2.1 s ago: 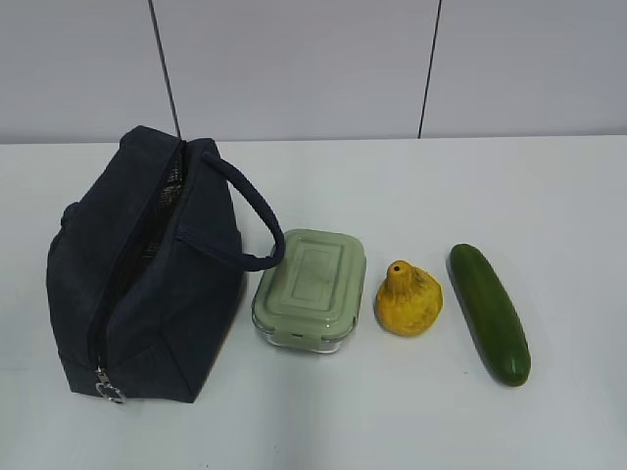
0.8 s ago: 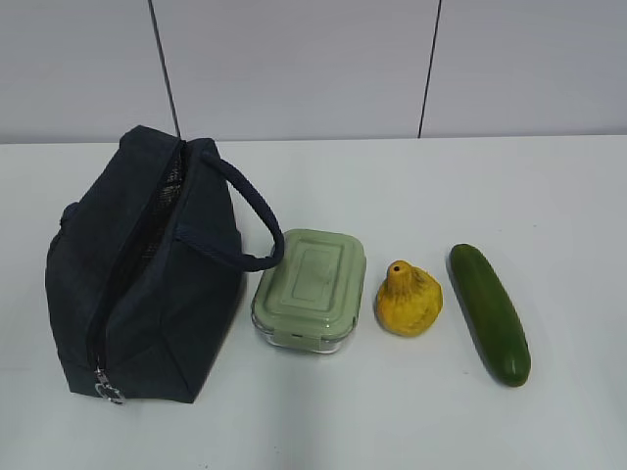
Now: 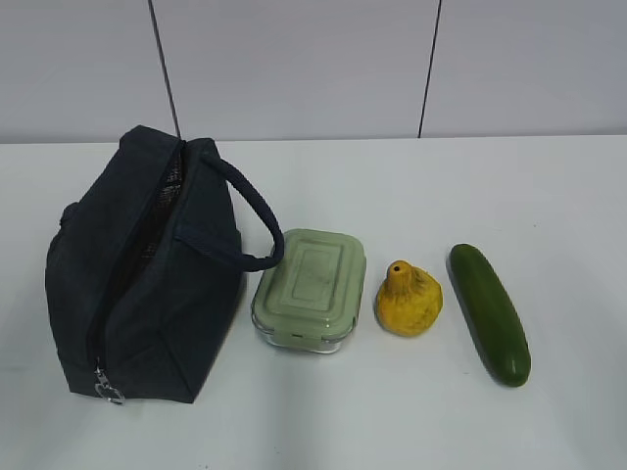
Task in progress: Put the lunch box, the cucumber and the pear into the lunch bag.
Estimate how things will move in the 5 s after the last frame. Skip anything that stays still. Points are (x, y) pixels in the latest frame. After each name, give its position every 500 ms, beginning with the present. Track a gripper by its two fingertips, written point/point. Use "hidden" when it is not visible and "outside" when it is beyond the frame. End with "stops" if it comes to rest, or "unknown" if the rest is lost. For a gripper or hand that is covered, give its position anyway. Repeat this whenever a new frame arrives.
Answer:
green cucumber: (490, 313) (490, 313) (490, 313) (490, 313) (490, 313) (490, 313) (495, 297) (494, 227) (404, 169) (272, 183) (225, 171)
robot's left gripper: outside (17, 201)/(47, 207) (61, 207)/(88, 212) (80, 225)/(91, 227) (102, 233)/(102, 234) (101, 233)/(101, 233) stops
robot's right gripper: outside (611, 275)/outside (540, 253)/(583, 246) (509, 283)/(548, 277) (477, 288)/(531, 279) (467, 304)/(517, 294) (476, 322)/(506, 316) (499, 230)/(533, 222) (392, 149)/(430, 137) (243, 181)/(286, 170) (195, 155)/(241, 148)

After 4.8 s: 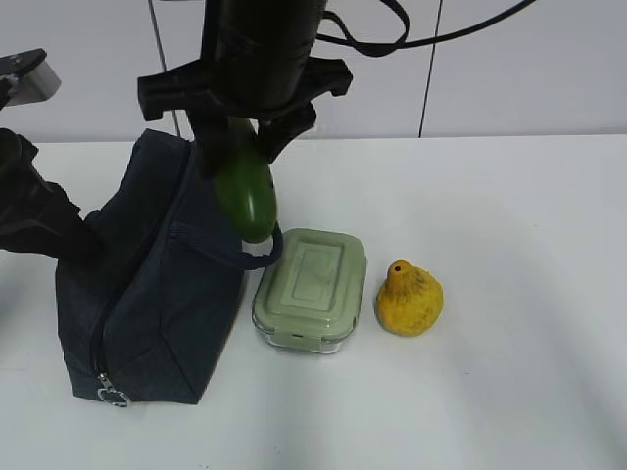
green cucumber: (240, 173) (207, 169) (148, 175) (145, 209) (178, 221) (206, 226) (206, 235) (191, 239) hidden hidden hidden
robot's right gripper: (209, 163)/(253, 154) (179, 160)/(227, 155) (113, 167)/(165, 169) (99, 188)/(149, 188) (152, 212)/(196, 205) (181, 220)/(223, 210) (173, 238)/(229, 223) (167, 208)/(228, 188) (237, 149)/(294, 131) (318, 138)/(369, 128) (388, 248)/(436, 233)

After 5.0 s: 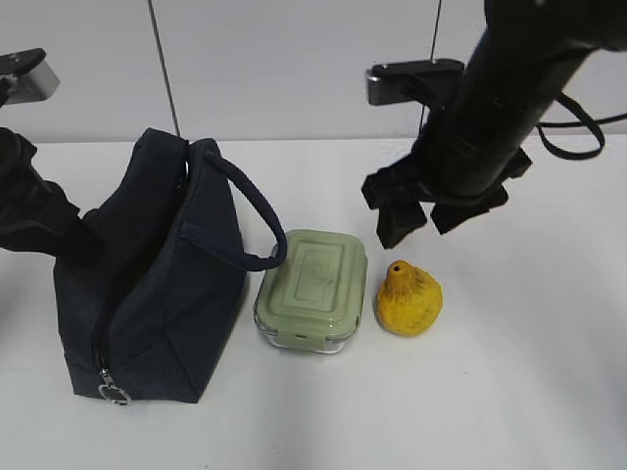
yellow pear: (409, 300) (409, 300) (409, 299) (388, 272) (357, 234) (326, 195) (192, 175) (162, 196) (166, 230) hidden hidden
robot's right gripper: (386, 241)/(434, 226) (385, 268)/(429, 252) (380, 289)/(421, 272) (404, 280)/(416, 274) (414, 199)/(428, 194) (318, 168)/(334, 162) (160, 136)/(179, 128) (125, 145)/(143, 137) (158, 210)/(175, 201) (142, 196)/(196, 167) (289, 178)/(335, 160)

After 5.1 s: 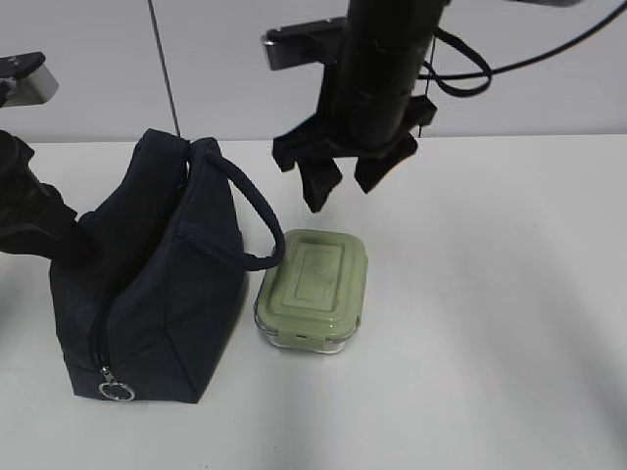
robot's right gripper: (314, 203)/(359, 185) (348, 263)/(390, 268) (367, 241)/(395, 266) (350, 250)/(372, 278) (348, 270)/(370, 296) (346, 266)/(366, 289) (344, 265)/(366, 289) (337, 271)/(359, 293) (327, 277)/(352, 298) (328, 282)/(354, 303) (321, 288)/(339, 302)

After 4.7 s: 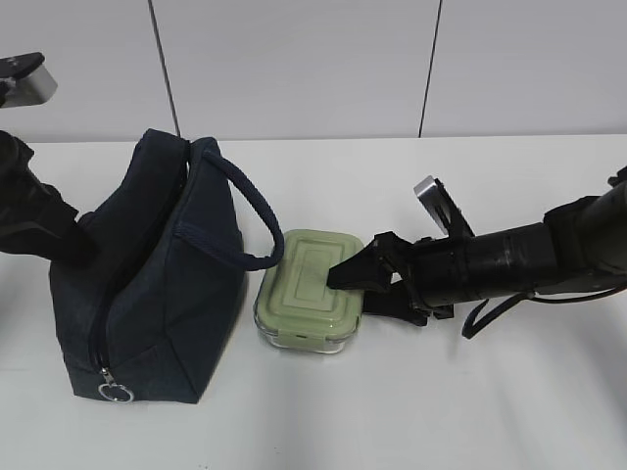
dark blue lunch bag: (149, 270) (149, 270) (149, 270) (148, 270) (148, 270) (148, 272) (148, 273) (151, 279) (159, 290) stops
green-lidded lunch box: (312, 291) (322, 278) (333, 264) (331, 160) (396, 142) (225, 100) (163, 120) (161, 162) (217, 222) (235, 245) (246, 263)
robot's right gripper: (327, 282)/(353, 303) (321, 289)/(336, 302) (351, 261)/(367, 271) (357, 157)/(373, 170) (415, 138)/(434, 149) (251, 96)/(276, 110) (175, 106)/(203, 120) (192, 174)/(221, 177) (245, 222)/(273, 218) (249, 213)/(277, 208) (259, 229)/(287, 221)

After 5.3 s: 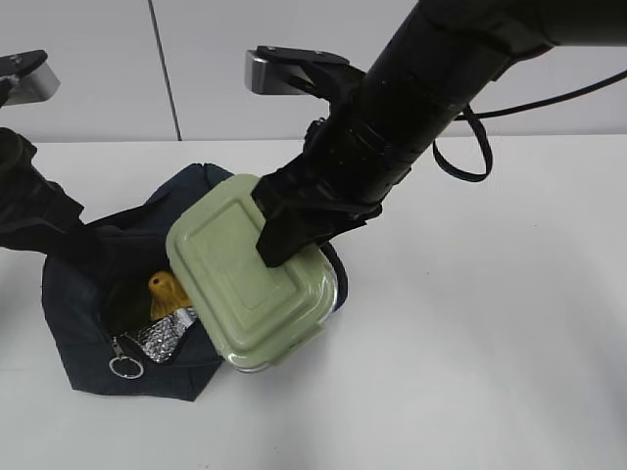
dark blue lunch bag: (157, 287) (152, 288) (150, 285) (148, 283) (154, 281) (162, 289) (162, 285) (163, 265) (160, 247) (150, 249) (135, 262)
green-lidded lunch box: (252, 272) (198, 238) (181, 173) (163, 108) (176, 143) (221, 216) (215, 267) (189, 259) (179, 212) (154, 196) (124, 221)
yellow pear: (173, 300) hidden hidden hidden (173, 291) (178, 293) hidden hidden hidden (164, 264) (164, 247)
robot's left gripper: (93, 227)/(93, 227) (93, 226)/(93, 226) (93, 227)/(93, 227) (93, 226)/(94, 226) (96, 214)/(96, 214) (97, 202)/(97, 202) (97, 199)/(98, 199) (97, 201)/(97, 201) (110, 209)/(110, 210) (110, 214)/(110, 214) (109, 221)/(109, 221)
robot's right gripper: (268, 256)/(294, 245) (217, 209)/(245, 202) (255, 106)/(284, 100) (181, 58)/(214, 60) (184, 128)/(213, 127) (243, 204)/(267, 192) (232, 247)/(252, 232) (203, 253)/(226, 239) (189, 200)/(214, 191) (161, 198)/(189, 194) (122, 214)/(178, 192)

